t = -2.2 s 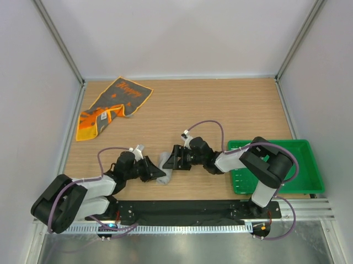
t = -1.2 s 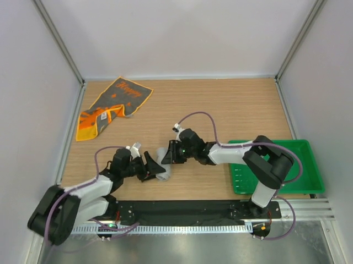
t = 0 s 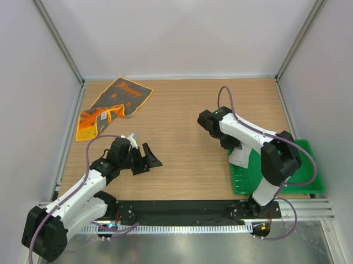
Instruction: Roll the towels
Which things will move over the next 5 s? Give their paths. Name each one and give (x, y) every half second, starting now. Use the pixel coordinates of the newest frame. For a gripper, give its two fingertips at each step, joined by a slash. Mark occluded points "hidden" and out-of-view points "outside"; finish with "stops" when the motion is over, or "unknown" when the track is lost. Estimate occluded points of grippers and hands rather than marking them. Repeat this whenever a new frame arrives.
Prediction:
light grey rolled towel: (240, 155) (232, 156) (202, 153) (198, 158) (196, 162) (196, 162) (201, 163) (201, 163) (205, 164) (219, 168) (232, 171)
green plastic tray: (276, 167) (266, 166) (233, 161) (230, 160) (228, 160) (227, 160) (227, 160) (227, 160) (231, 160) (246, 162) (258, 162)
robot's left gripper: (150, 169)/(161, 164) (149, 170)/(160, 164) (148, 170)/(159, 164) (147, 170)/(159, 164) (146, 170)/(158, 164) (146, 169)/(159, 164) (146, 167)/(158, 162) (143, 164)/(156, 159) (133, 159)/(147, 154) (134, 158)/(148, 152) (125, 133)/(138, 123)
robot's right gripper: (237, 148)/(241, 148) (229, 154)/(233, 153) (195, 142)/(198, 141) (197, 162)/(200, 162) (195, 162)/(198, 162) (195, 162)/(205, 163) (196, 154)/(211, 155) (177, 158)/(184, 157) (180, 161)/(182, 160) (200, 164)/(202, 163) (198, 166)/(211, 162)

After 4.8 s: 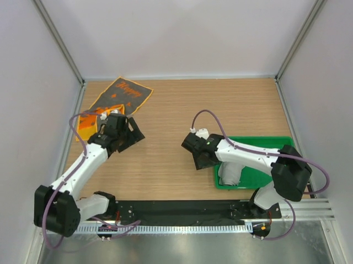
light grey rolled towel: (232, 170) (233, 171) (233, 171) (234, 172) (240, 172) (245, 171) stops
green plastic tray: (258, 162) (258, 162) (259, 162) (260, 163) (266, 163) (271, 162) stops
orange and grey patterned towel: (112, 107) (112, 107) (114, 107) (116, 107) (124, 116) (136, 133) (138, 142) (137, 146) (144, 147) (157, 151) (165, 154)
robot's left gripper: (130, 145)/(143, 136) (113, 118)/(125, 108) (107, 112)/(116, 103) (117, 111)/(118, 111) (128, 121)/(128, 121) (135, 147)/(135, 147) (134, 160)/(135, 160) (134, 160)/(134, 159) (129, 161)/(138, 157) (127, 162)/(139, 156) (127, 165)/(137, 161)
robot's right gripper: (202, 167)/(211, 164) (193, 165)/(207, 162) (193, 168)/(206, 164) (196, 173)/(208, 169) (211, 174)/(224, 173) (176, 147)/(190, 147) (165, 134)/(177, 135) (167, 134)/(171, 135) (169, 134)/(169, 134) (202, 151)/(202, 151) (212, 155)/(212, 155)

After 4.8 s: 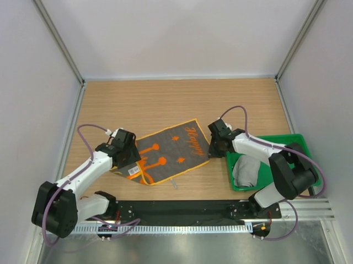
robot's left gripper: (127, 164)/(138, 159) (129, 167)/(140, 163) (133, 164)/(137, 163) (129, 158)/(134, 156) (133, 163)/(140, 161) (137, 163)/(140, 162) (135, 163)/(135, 163) (134, 162)/(134, 162) (132, 160)/(132, 160) (127, 154)/(127, 154) (124, 161)/(124, 160)
robot's right gripper: (211, 156)/(211, 156) (212, 158)/(212, 158) (211, 158)/(211, 158) (211, 157)/(211, 157) (210, 157)/(210, 157) (209, 156)/(209, 156) (209, 156)/(209, 156) (209, 156)/(209, 156) (216, 158)/(216, 158) (217, 158)/(217, 158) (214, 163)/(214, 163)

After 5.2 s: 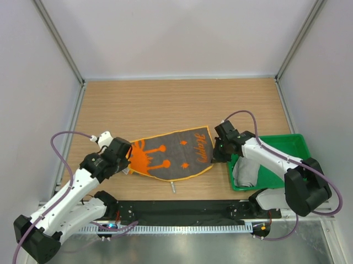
orange and grey patterned towel: (169, 155) (167, 153) (164, 150) (162, 149) (161, 148) (161, 147) (161, 147) (161, 147) (161, 147) (161, 147) (164, 146)
robot's left gripper: (124, 162)/(124, 162) (124, 162)/(124, 162) (116, 157)/(116, 157) (111, 154)/(111, 154) (111, 152)/(111, 152) (102, 158)/(118, 145) (106, 165)/(120, 152) (106, 167)/(119, 154) (107, 167)/(119, 154) (106, 167)/(119, 154) (105, 165)/(116, 153)
robot's right gripper: (213, 162)/(213, 162) (209, 153)/(209, 153) (205, 143)/(205, 143) (203, 131)/(203, 131) (199, 128)/(202, 128) (196, 122)/(211, 124) (200, 131)/(210, 132) (199, 130)/(207, 130) (199, 126)/(206, 127) (202, 128)/(202, 128) (206, 127)/(206, 127)

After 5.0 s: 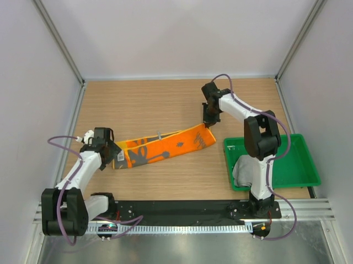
orange and grey patterned towel: (164, 146) (165, 147) (165, 147) (166, 145) (168, 143) (169, 144) (169, 144) (169, 143) (170, 143) stops
robot's left gripper: (106, 164)/(116, 153) (113, 162)/(118, 156) (116, 158)/(116, 158) (114, 152)/(114, 152) (114, 143)/(114, 143) (116, 138)/(124, 132) (113, 139)/(122, 132) (116, 144)/(124, 138) stops
robot's right gripper: (207, 127)/(207, 127) (208, 129)/(208, 129) (209, 129)/(209, 129) (210, 126)/(210, 126) (213, 129)/(213, 129) (212, 137)/(226, 137) (210, 135)/(221, 136) (211, 136)/(218, 136) (212, 131)/(220, 132) (213, 131)/(217, 131) (216, 131)/(217, 131)

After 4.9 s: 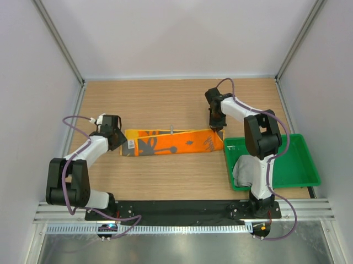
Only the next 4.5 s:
robot's left gripper: (117, 145)/(123, 141) (119, 146)/(125, 142) (122, 143)/(122, 143) (109, 136)/(109, 136) (114, 135)/(114, 135) (118, 125)/(118, 124) (115, 131)/(121, 127) (108, 129)/(119, 120) (125, 139)/(136, 132) (133, 147)/(144, 141)
robot's right gripper: (216, 131)/(217, 131) (215, 131)/(215, 131) (215, 130)/(215, 130) (209, 130)/(210, 130) (211, 129)/(212, 129) (215, 131)/(216, 131) (212, 134)/(224, 133) (204, 125)/(220, 125) (197, 144)/(202, 144) (192, 151)/(197, 150)

